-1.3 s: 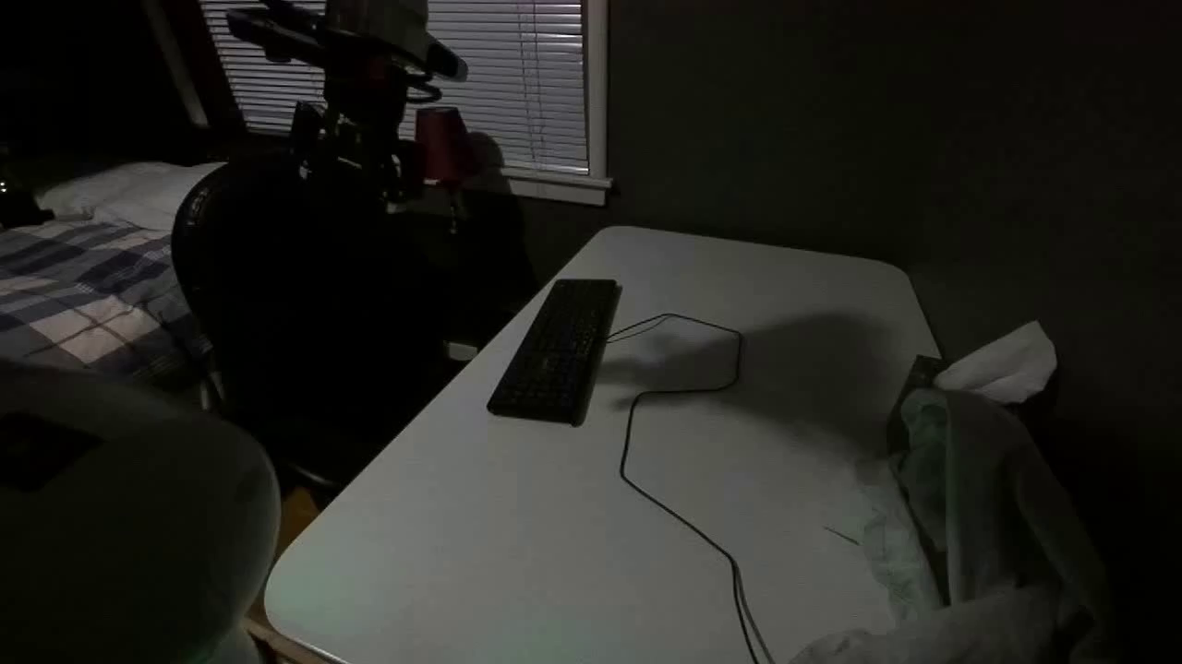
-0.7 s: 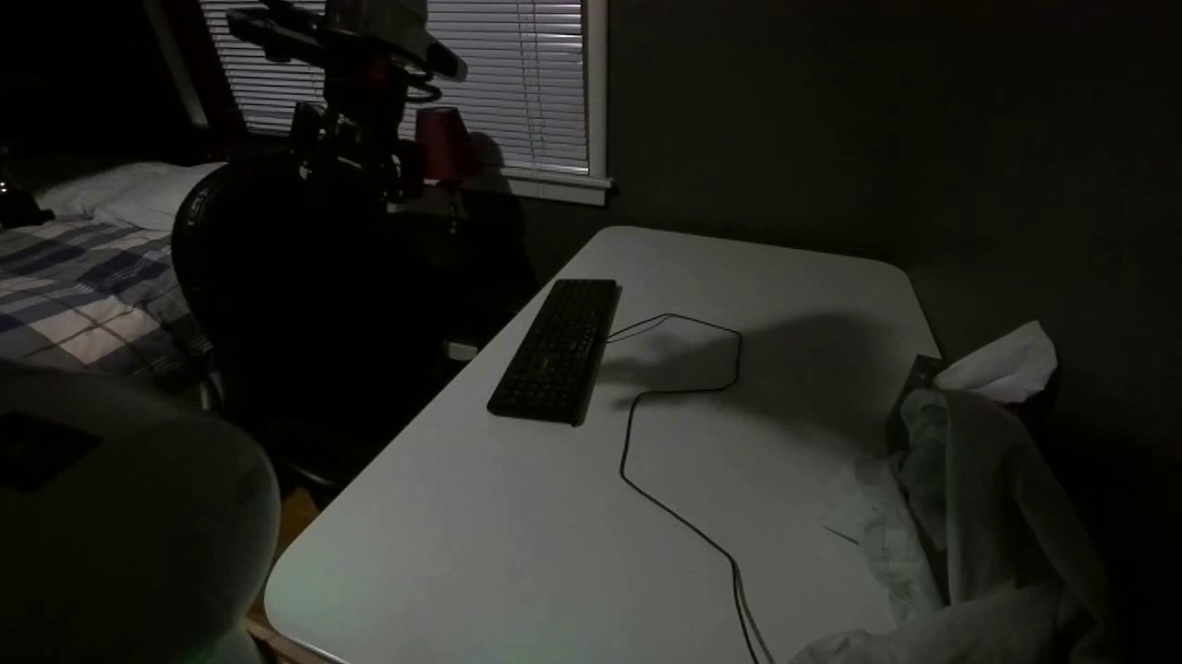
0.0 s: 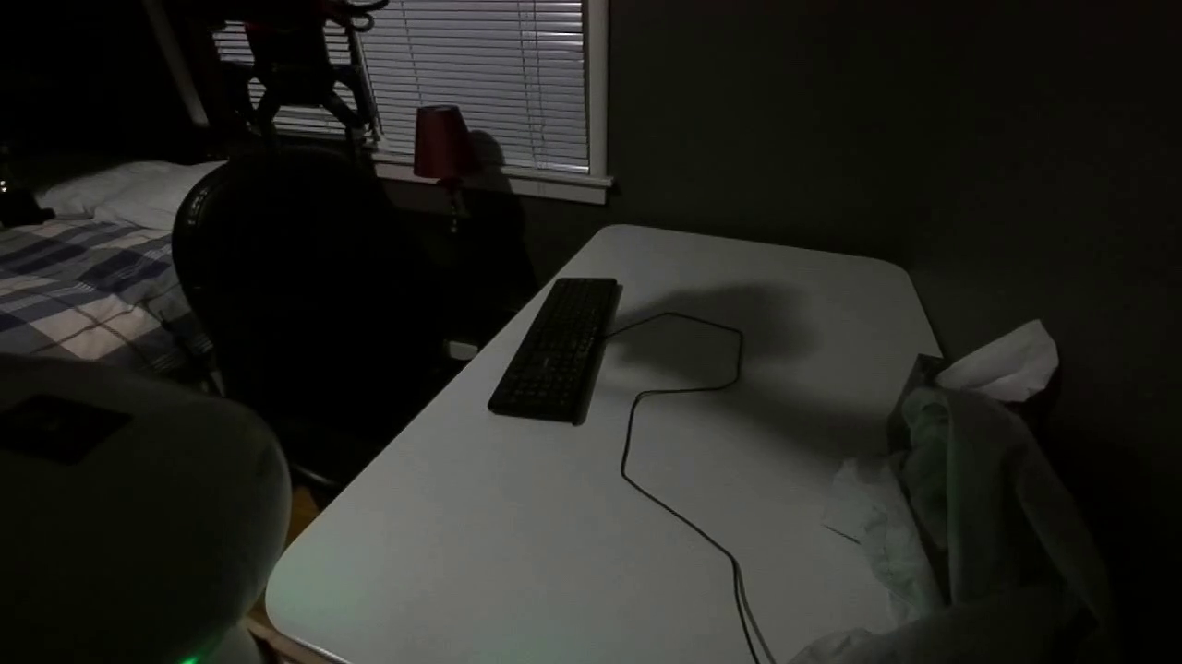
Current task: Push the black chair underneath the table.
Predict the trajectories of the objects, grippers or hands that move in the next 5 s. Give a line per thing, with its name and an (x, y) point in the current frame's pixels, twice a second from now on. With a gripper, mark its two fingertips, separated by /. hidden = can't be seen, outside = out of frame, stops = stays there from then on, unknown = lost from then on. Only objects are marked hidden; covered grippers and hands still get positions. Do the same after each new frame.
black office chair: (321, 338) (321, 338) (321, 338) (321, 338) (321, 338) (321, 338) (321, 338) (321, 338) (324, 337) (330, 336) (357, 333)
black two-finger gripper: (272, 149)/(353, 153) (270, 133)/(348, 135) (275, 138)/(351, 140) (251, 132)/(322, 131) (229, 131)/(294, 127) (212, 159)/(273, 155) (205, 185)/(266, 182) (198, 212)/(259, 209) (197, 221)/(257, 218) (201, 219)/(258, 217) (232, 214)/(288, 212)

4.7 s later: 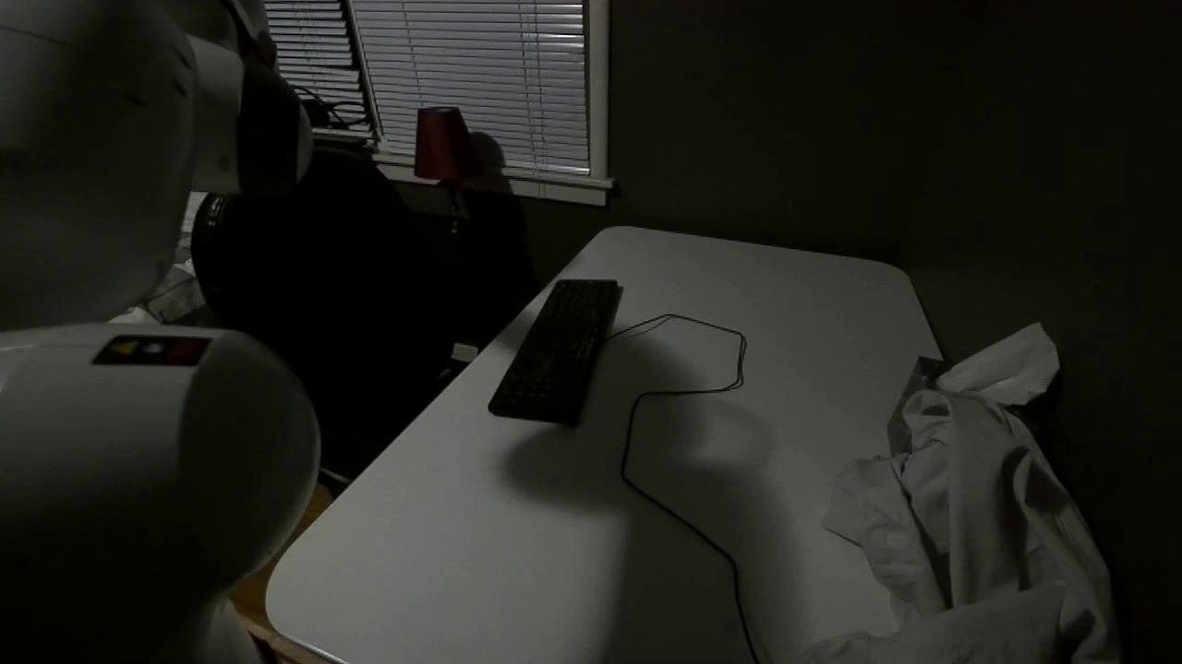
black office chair: (336, 336) (368, 332) (401, 328) (417, 327) (426, 326) stops
black two-finger gripper: (207, 218)/(264, 216) (245, 212)/(300, 210) (290, 210)/(345, 210) (309, 214)/(365, 214) (323, 212)/(379, 212) (328, 213)/(385, 212) (330, 217)/(387, 215) (328, 220)/(386, 218) (330, 201)/(391, 201) (339, 172)/(404, 176) (342, 142)/(410, 145)

